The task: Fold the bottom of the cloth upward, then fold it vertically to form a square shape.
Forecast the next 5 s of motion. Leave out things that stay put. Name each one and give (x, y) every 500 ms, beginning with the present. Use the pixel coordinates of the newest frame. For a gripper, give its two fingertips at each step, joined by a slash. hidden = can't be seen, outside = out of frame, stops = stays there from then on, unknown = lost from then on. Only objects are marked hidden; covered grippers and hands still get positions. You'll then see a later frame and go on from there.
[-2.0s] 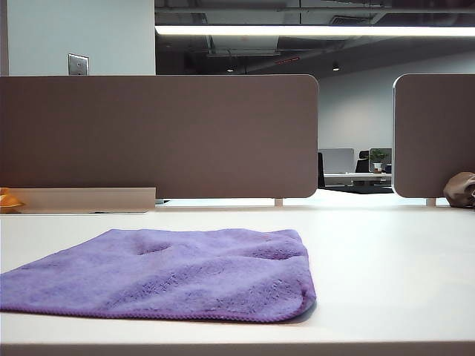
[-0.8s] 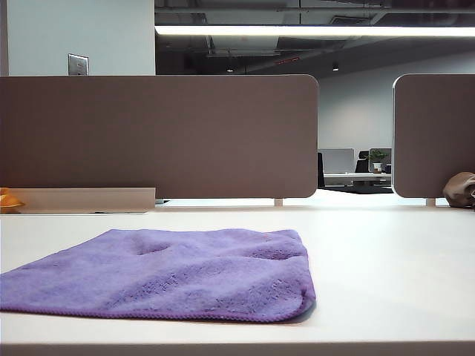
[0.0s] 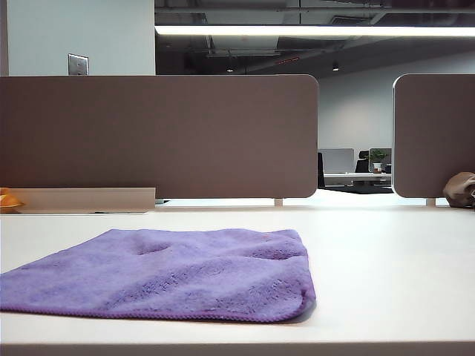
robot's left gripper: outside outside outside outside (16, 101)/(17, 100) (0, 181)/(14, 174) outside outside outside outside outside
robot's right gripper: outside outside outside outside (343, 85)/(349, 92) (316, 152)/(332, 165) (320, 204)/(344, 222) (350, 268)/(377, 283) (295, 237)/(322, 255) (294, 258)/(322, 275) (285, 294)/(314, 311)

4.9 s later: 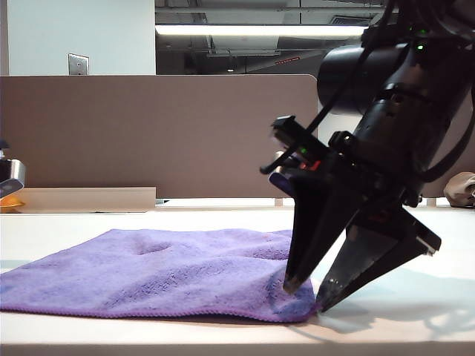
purple cloth: (165, 273) (164, 271) (163, 274) (163, 275) (159, 274) (160, 275) (154, 270) (153, 265) (165, 264) (169, 264) (169, 239)
robot's right gripper: (288, 290)/(316, 306) (287, 302)/(303, 311) (288, 300)/(327, 322) (298, 306)/(325, 320) (267, 305)/(294, 322) (285, 324)/(288, 326) (304, 270)/(306, 271) (322, 254)/(324, 255) (355, 217)/(358, 218) (369, 239)/(371, 240) (361, 192)/(363, 194)

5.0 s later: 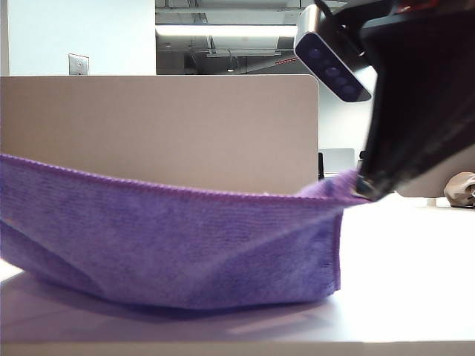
purple cloth: (168, 240) (170, 222) (171, 215) (161, 234) (161, 228) (159, 236) (163, 257) (167, 271) stops
robot's left gripper: outside outside outside outside (2, 154)/(4, 153) (19, 170)/(21, 169) (21, 191)/(31, 183) (25, 191)/(48, 174) (2, 215)/(23, 201) outside/(15, 228) outside/(16, 227)
robot's right gripper: (368, 195)/(370, 196) (367, 183)/(369, 184) (376, 150)/(378, 152) (335, 169)/(337, 170) (334, 160)/(336, 161) (316, 181)/(318, 182) (302, 192)/(304, 193) (292, 185)/(313, 199) (311, 202)/(335, 215) (311, 230)/(336, 244) (300, 232)/(325, 246)

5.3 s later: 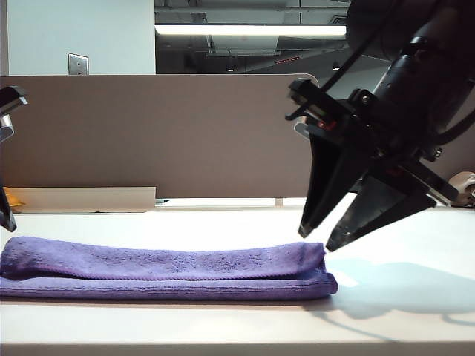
purple cloth: (167, 271) (167, 271) (169, 271) (175, 267) (177, 265) (179, 261) (178, 262) (174, 261) (169, 260) (167, 255) (160, 252)
robot's left gripper: outside/(16, 227) outside/(17, 227) outside/(19, 226) (8, 232)/(28, 218) (9, 231)/(27, 219) outside/(9, 232) (14, 255)/(34, 243) (38, 234)/(47, 228) (57, 219)/(65, 213) (75, 209)/(84, 200) (66, 214)/(85, 198)
robot's right gripper: (303, 235)/(328, 248) (299, 232)/(322, 244) (290, 249)/(296, 253) (264, 200)/(273, 206) (259, 210)/(274, 219) (247, 188)/(265, 202) (248, 192)/(266, 206) (248, 192)/(267, 207) (248, 193)/(268, 208) (244, 189)/(272, 211) (248, 185)/(289, 216)

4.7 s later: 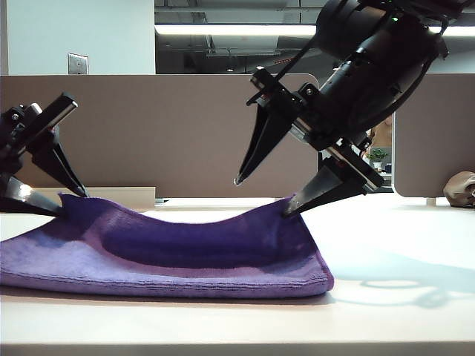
purple cloth: (165, 251) (156, 254) (161, 266) (162, 269) (162, 269) (162, 269) (159, 268) (152, 267) (143, 260) (135, 246) (134, 241)
robot's left gripper: (68, 214)/(87, 197) (60, 215)/(79, 199) (47, 234)/(68, 217) (49, 213)/(67, 196) (44, 220)/(62, 204) (38, 224)/(57, 209) (38, 224)/(57, 209) (35, 228)/(55, 213) (18, 241)/(40, 227) (12, 265)/(34, 251) (29, 284)/(49, 271)
robot's right gripper: (238, 183)/(282, 216) (253, 186)/(294, 216) (283, 209)/(331, 235) (308, 214)/(357, 238) (292, 241)/(340, 272) (284, 248)/(332, 281) (276, 257)/(323, 292) (281, 263)/(298, 277) (249, 221)/(251, 223) (189, 166)/(190, 168) (166, 155)/(167, 157)

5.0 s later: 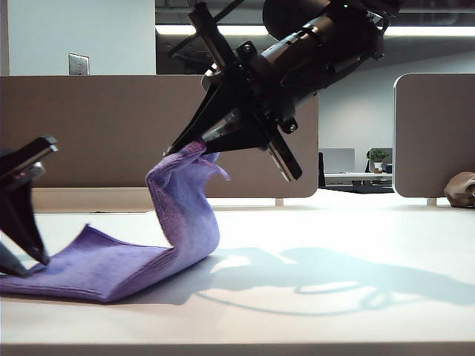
purple cloth: (133, 241) (157, 240) (151, 241) (147, 240) (141, 234) (135, 243) (130, 252) (130, 255) (119, 267) (126, 268) (139, 267)
robot's left gripper: (25, 283)/(45, 270) (72, 282)/(91, 268) (79, 253)/(97, 238) (76, 245)/(96, 229) (76, 192)/(95, 179) (43, 163)/(61, 152) (9, 152)/(26, 140) (8, 153)/(26, 142) (10, 154)/(27, 142) (9, 151)/(27, 139) (2, 173)/(19, 162)
robot's right gripper: (167, 156)/(168, 158) (161, 147)/(163, 149) (152, 149)/(153, 151) (137, 146)/(139, 149) (130, 136)/(131, 139) (108, 161)/(110, 164) (106, 190)/(107, 193) (119, 208)/(121, 210) (100, 174)/(146, 237) (149, 230)/(206, 278) (161, 165)/(212, 209)

